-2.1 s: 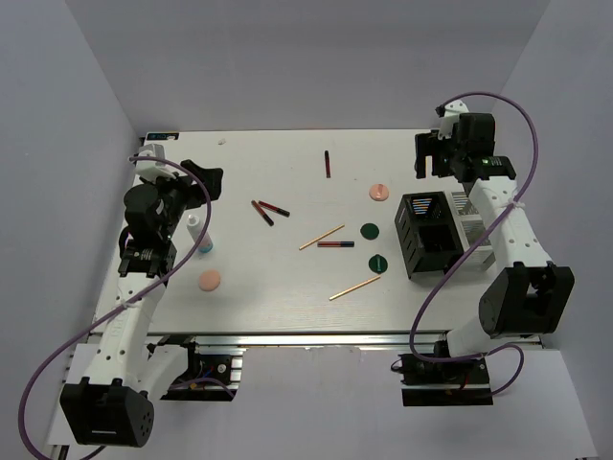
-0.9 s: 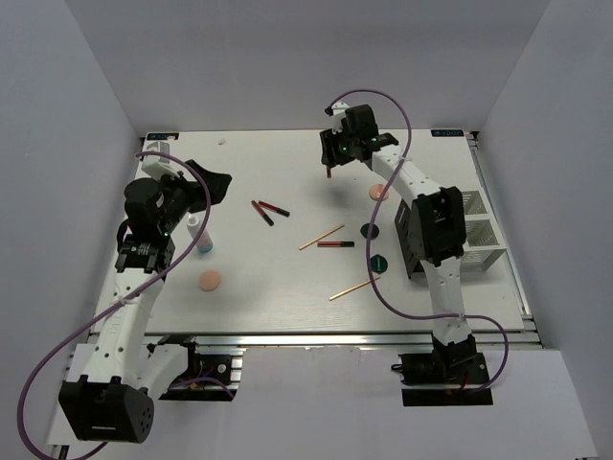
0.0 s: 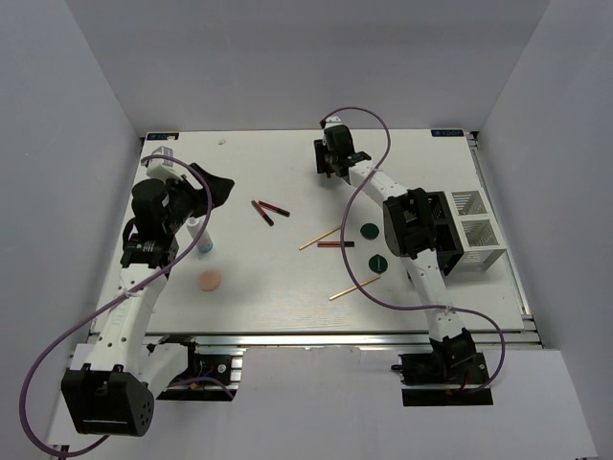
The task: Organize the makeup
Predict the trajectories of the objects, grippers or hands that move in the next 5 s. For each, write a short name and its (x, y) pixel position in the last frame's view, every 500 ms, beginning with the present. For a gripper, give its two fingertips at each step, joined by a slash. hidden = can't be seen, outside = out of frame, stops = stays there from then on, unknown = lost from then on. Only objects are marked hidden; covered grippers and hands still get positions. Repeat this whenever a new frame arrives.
red lip gloss tube with black cap: (328, 164) (328, 164) hidden (319, 132) hidden hidden hidden hidden hidden hidden hidden
robot's left gripper: (211, 190)/(232, 181) (211, 189)/(231, 180) (212, 187)/(232, 178) (215, 184)/(233, 176) (229, 186)/(245, 177) (259, 191)/(274, 179) (260, 201)/(276, 187) (271, 202)/(277, 198) (255, 220)/(267, 216) (256, 222)/(268, 219) (258, 224)/(258, 224)
robot's right gripper: (320, 165)/(332, 163) (324, 168)/(330, 167) (323, 168)/(325, 168) (324, 139)/(326, 138) (443, 143)/(445, 140) (450, 201)/(451, 199) (443, 210)/(443, 208) (438, 198)/(441, 186) (410, 160)/(413, 156) (398, 162)/(401, 158) (394, 168)/(397, 165)

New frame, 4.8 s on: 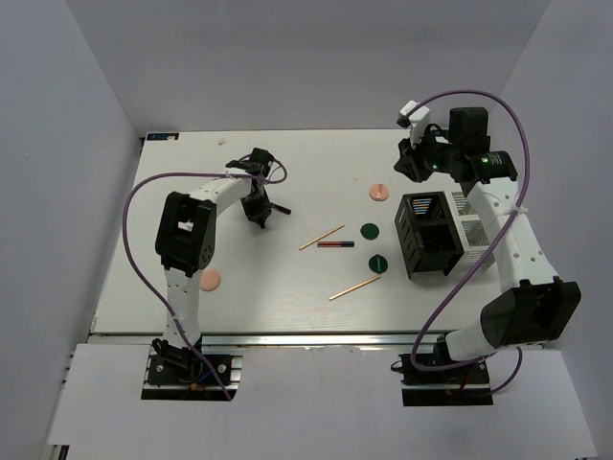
red lip gloss tube with black cap: (260, 214) (260, 215) (362, 180) (419, 179) (435, 183) (428, 201) (423, 210) stops
red lip gloss tube with black cap: (276, 206) (276, 206) hidden (276, 206) (276, 206) (276, 206) (276, 206) (276, 206) (276, 206) (276, 208) (299, 204)
robot's left gripper: (258, 222)/(263, 220) (264, 222)/(264, 222) (366, 184)/(366, 184) (417, 193)/(417, 193) (435, 189)/(436, 189) (430, 194)/(436, 201) (340, 140)/(353, 133) (259, 196)/(270, 176) (259, 211)/(269, 194) (264, 210)/(269, 202) (269, 204)/(271, 201)
robot's right gripper: (395, 167)/(398, 163) (390, 177)/(396, 171) (437, 145)/(446, 141) (448, 150)/(458, 147) (453, 151)/(464, 148) (455, 151)/(466, 149) (446, 162)/(456, 159) (435, 178)/(447, 175) (433, 185)/(445, 182) (431, 188)/(443, 185) (429, 189)/(441, 186)

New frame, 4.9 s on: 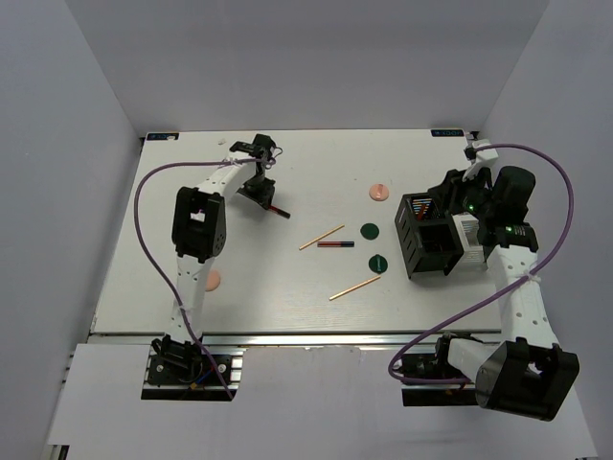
red lip gloss tube with black cap: (276, 210) (355, 190) (412, 178) (426, 190) (426, 210) hidden (426, 210) (426, 210) hidden hidden hidden
red lip gloss tube with black cap: (335, 244) (335, 244) (335, 244) (335, 244) (335, 244) (335, 244) (335, 244) (335, 244) (334, 242) (351, 221) (401, 180)
robot's left gripper: (267, 208)/(268, 205) (335, 148)/(336, 146) (416, 175)/(418, 176) (425, 175)/(427, 177) (419, 167)/(422, 169) (283, 149)/(300, 145) (265, 191)/(287, 188) (260, 193)/(283, 190) (260, 206)/(282, 203) (277, 208)/(297, 212) (297, 210)/(314, 212)
robot's right gripper: (429, 189)/(441, 186) (428, 189)/(440, 186) (435, 181)/(448, 177) (434, 182)/(449, 178) (416, 196)/(433, 184) (354, 250)/(362, 230) (332, 248)/(340, 228) (334, 254)/(339, 239) (335, 247)/(335, 246) (342, 215)/(342, 214) (401, 185)/(403, 184)

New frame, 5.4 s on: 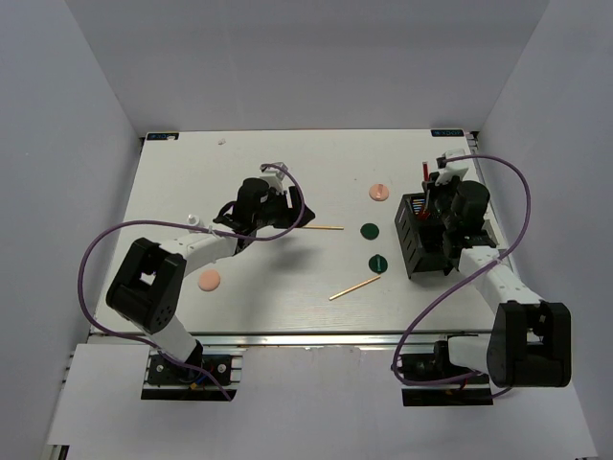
red lip gloss tube with black cap: (426, 179) (423, 190) hidden hidden (420, 208) (420, 208) hidden (420, 208) stops
thin rose-gold makeup stick: (354, 287) (354, 287) (354, 287) (354, 287) (354, 287) (352, 271) (353, 230) (444, 186) (474, 182) (460, 205) (457, 203)
robot's left gripper: (297, 214)/(314, 215) (296, 215)/(314, 215) (299, 212)/(310, 212) (287, 181)/(309, 183) (263, 181)/(289, 178) (260, 193)/(285, 183) (271, 201)/(290, 183) (292, 215)/(307, 191) (297, 223)/(310, 198) (298, 239)/(310, 219) (307, 232)/(313, 223)
robot's right gripper: (426, 182)/(428, 181) (422, 192)/(430, 191) (408, 197)/(411, 194) (346, 292)/(338, 273) (347, 294)/(343, 284) (343, 286)/(343, 286) (341, 221)/(341, 221) (447, 176)/(447, 176) (479, 169)/(479, 169) (459, 177)/(483, 176) (457, 171)/(484, 167)

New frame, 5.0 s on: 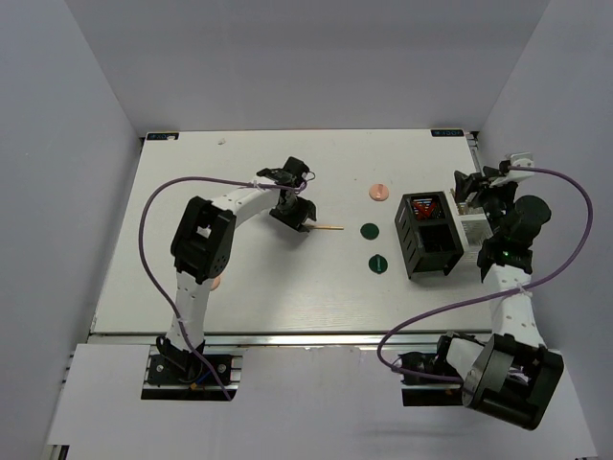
thin rose-gold makeup stick: (317, 227) (318, 227) (317, 229) (381, 203) (437, 178) (448, 169) (455, 189) hidden hidden (458, 203) (458, 203)
robot's left gripper: (308, 231)/(314, 221) (311, 229)/(314, 225) (313, 227)/(313, 227) (390, 157)/(390, 157) (438, 174)/(438, 174) (447, 162)/(447, 162) (451, 181)/(456, 183) (442, 173)/(442, 173) (284, 120)/(305, 117) (258, 211)/(282, 209) (242, 256)/(266, 252)
robot's right gripper: (458, 170)/(485, 167) (452, 178)/(479, 175) (452, 176)/(481, 173) (472, 156)/(472, 156) (481, 148)/(481, 148) (482, 150)/(482, 150) (482, 155)/(482, 155) (444, 176)/(459, 168) (356, 240)/(360, 223) (367, 261)/(369, 250) (376, 264)/(376, 252)

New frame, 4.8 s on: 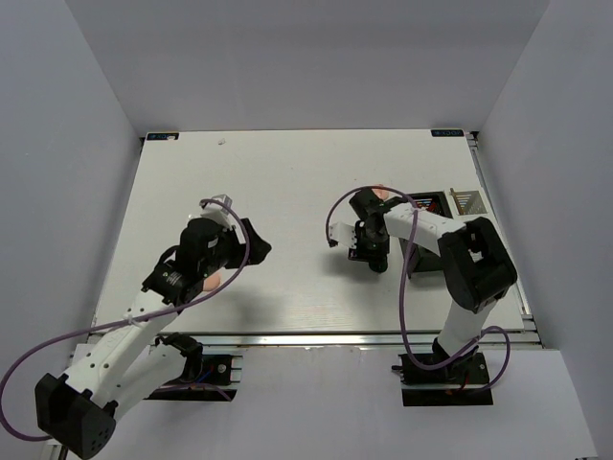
dark green round puff with ribbon: (378, 264) (378, 262) (386, 205) (456, 202) (474, 233) hidden hidden hidden hidden hidden hidden
peach round puff: (210, 280) (210, 280) (210, 280) hidden hidden hidden hidden (210, 280) (210, 280) (223, 272) (281, 221)
robot's left gripper: (246, 247)/(269, 245) (221, 265)/(245, 254) (198, 281)/(215, 258) (199, 295)/(216, 269) (199, 293)/(216, 267) (200, 290)/(215, 269) (205, 286)/(219, 269) (212, 279)/(225, 269) (215, 278)/(222, 274) (223, 276)/(223, 276) (293, 216)/(293, 216)
robot's right gripper: (376, 264)/(376, 251) (376, 261)/(376, 261) (381, 197)/(381, 197) (478, 192)/(478, 192) (478, 231)/(480, 230) (480, 220)/(490, 215) (444, 213)/(452, 204) (401, 225)/(405, 215) (397, 226)/(401, 217) (396, 224)/(401, 214) (364, 234)/(369, 225)

